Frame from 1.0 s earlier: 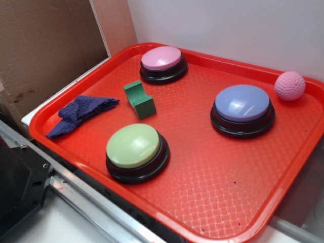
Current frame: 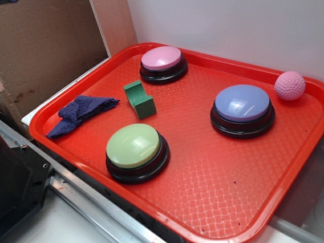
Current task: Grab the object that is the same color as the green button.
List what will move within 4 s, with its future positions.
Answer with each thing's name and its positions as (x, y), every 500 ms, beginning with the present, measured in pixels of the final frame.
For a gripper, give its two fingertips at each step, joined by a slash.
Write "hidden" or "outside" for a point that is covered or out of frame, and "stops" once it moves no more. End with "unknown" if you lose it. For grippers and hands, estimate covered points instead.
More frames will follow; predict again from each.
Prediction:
green notched block: (140, 100) (140, 100) (140, 100) (140, 100) (140, 100) (137, 95) (135, 91) (128, 64) (118, 21)
robot's right gripper: (19, 0)/outside (64, 33)/(107, 16) (97, 58)/(133, 37) (115, 81)/(147, 63) (123, 94)/(155, 78) (127, 103)/(154, 90) (126, 101)/(151, 91) (125, 69)/(154, 65) (125, 23)/(154, 19)

